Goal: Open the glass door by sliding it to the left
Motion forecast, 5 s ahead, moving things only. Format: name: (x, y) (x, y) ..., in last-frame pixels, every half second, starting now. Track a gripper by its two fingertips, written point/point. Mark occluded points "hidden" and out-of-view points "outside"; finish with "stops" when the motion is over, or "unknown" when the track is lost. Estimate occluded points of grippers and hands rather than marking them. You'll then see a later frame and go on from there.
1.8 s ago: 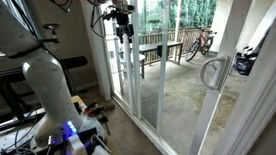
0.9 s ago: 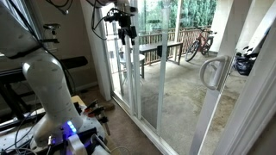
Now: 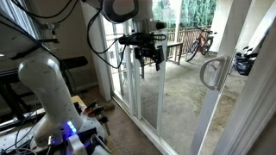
gripper: (157, 70)/(143, 67) (176, 76)/(159, 71) (177, 76)/(159, 71) (177, 76)/(159, 71) (187, 74)/(168, 68) (199, 69)/(180, 64) (211, 75)/(192, 69) (211, 75)/(192, 68) (210, 71)/(192, 65) (214, 73)/(194, 68) (218, 73)/(198, 68)

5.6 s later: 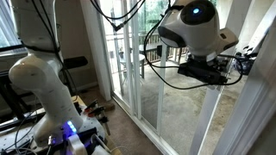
white-framed sliding glass door: (180, 72) (180, 72) (180, 72) (180, 72) (177, 72) (167, 70) (158, 68) (153, 67) (147, 65) (143, 64) (139, 63)
gripper: (218, 73)/(198, 68) (211, 74)/(192, 69) (204, 77)/(187, 74) (204, 77)/(187, 75) (204, 76)/(187, 76) (195, 74)/(180, 75) (184, 70)/(171, 72) (175, 68)/(163, 71) (169, 66)/(158, 69) (164, 64)/(154, 68) (160, 62)/(150, 66)

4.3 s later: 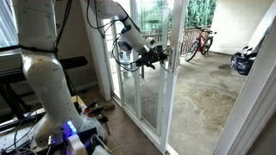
white-framed sliding glass door: (144, 65) (140, 63) (138, 62) (136, 61) (135, 61) (135, 61) (135, 61) (132, 60) (129, 58) (126, 57) (123, 56)
gripper: (165, 65)/(155, 68) (161, 63)/(151, 67) (157, 61)/(147, 64) (153, 60)/(144, 63) (153, 60)/(144, 63) (153, 61)/(144, 64) (152, 61)/(144, 65) (150, 60)/(141, 64) (144, 58)/(136, 63) (137, 57)/(129, 61) (132, 52)/(125, 56)

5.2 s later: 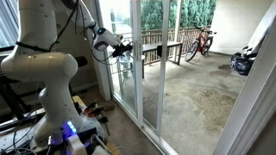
gripper: (132, 52)/(125, 56) (133, 52)/(125, 56) (133, 52)/(125, 56) (133, 51)/(126, 55) (133, 49)/(125, 54) (132, 49)/(125, 54) (131, 49)/(123, 53) (131, 47)/(124, 52) (131, 46)/(123, 50) (125, 43)/(117, 46) (115, 50)/(107, 52)

